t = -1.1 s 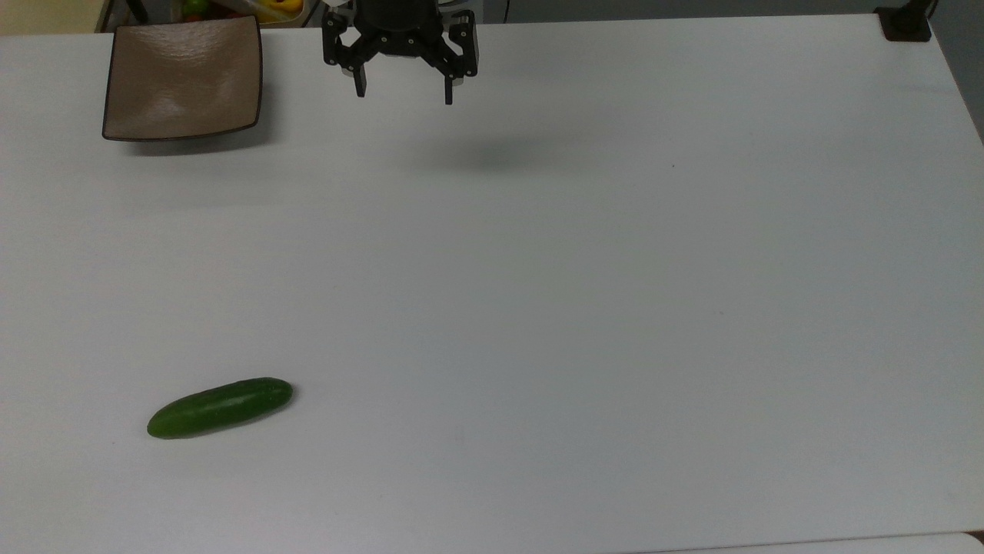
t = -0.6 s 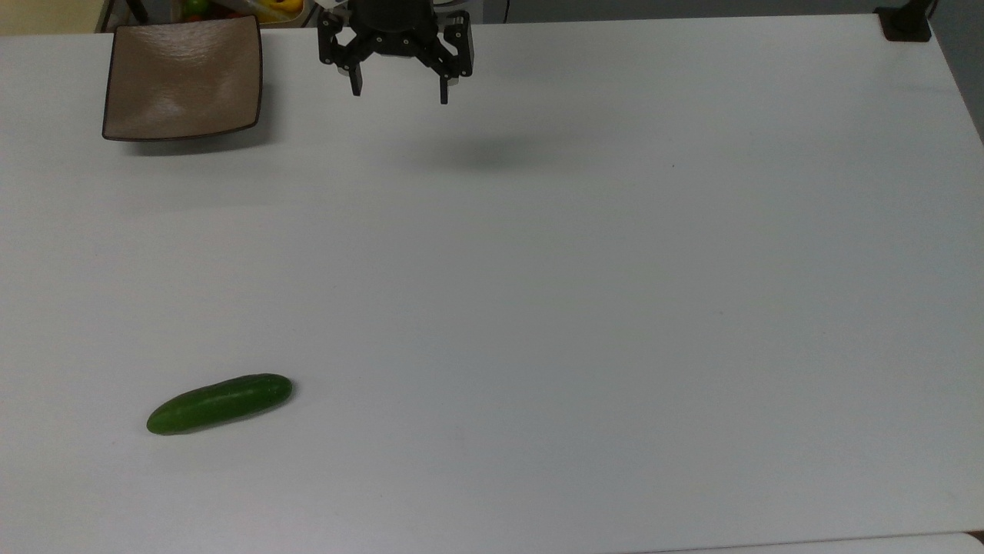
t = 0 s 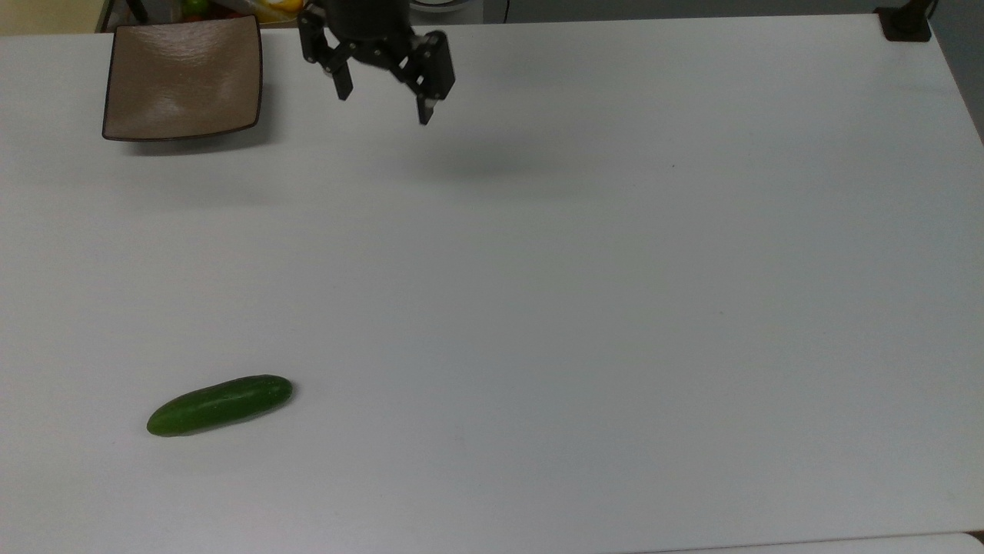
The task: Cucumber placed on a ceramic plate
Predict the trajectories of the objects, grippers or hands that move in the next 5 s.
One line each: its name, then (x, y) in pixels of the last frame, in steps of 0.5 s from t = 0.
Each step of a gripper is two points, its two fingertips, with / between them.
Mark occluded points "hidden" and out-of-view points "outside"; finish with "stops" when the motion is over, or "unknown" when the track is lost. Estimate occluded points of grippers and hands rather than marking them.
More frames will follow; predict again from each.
green cucumber: (220, 405) (218, 400) (217, 393) (218, 401) (218, 399) (217, 397) (207, 401) (185, 355) (216, 251) (238, 140) (215, 95)
gripper: (346, 99)/(419, 121) (314, 211)/(358, 258) (279, 297)/(294, 353) (254, 336)/(257, 394) (250, 355)/(254, 412) (253, 376)/(260, 423) (250, 392)/(257, 420) (207, 357)/(215, 384) (242, 239)/(264, 260) (258, 93)/(287, 106) (211, 62)/(240, 69)

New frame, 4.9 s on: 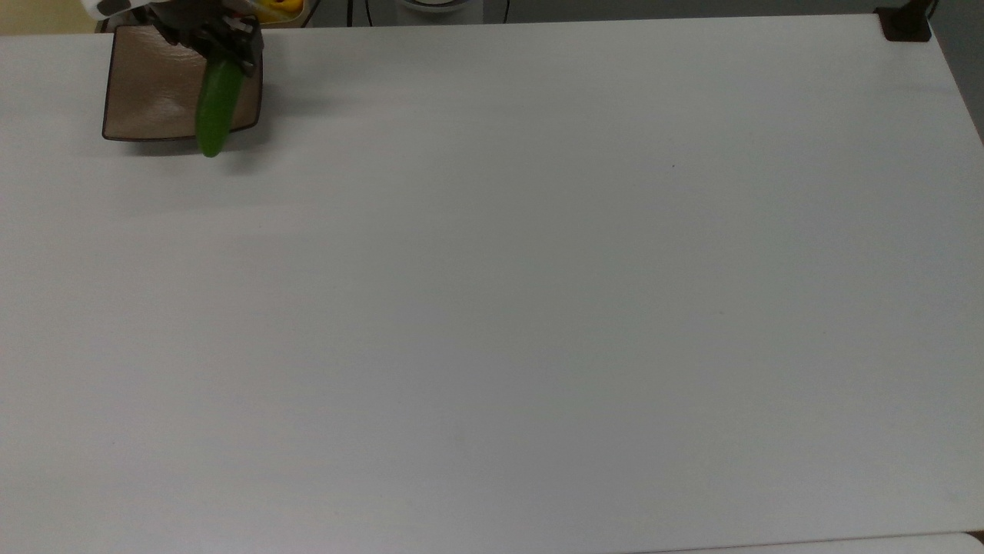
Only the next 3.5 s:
green cucumber: (220, 97) (200, 87) (197, 88) stops
gripper: (222, 67)/(251, 74) (201, 55)/(230, 59) (191, 49)/(237, 55) (178, 46)/(231, 53) (162, 46)/(218, 58) (263, 61)/(340, 73) (323, 62)/(404, 69) (346, 67)/(427, 73)

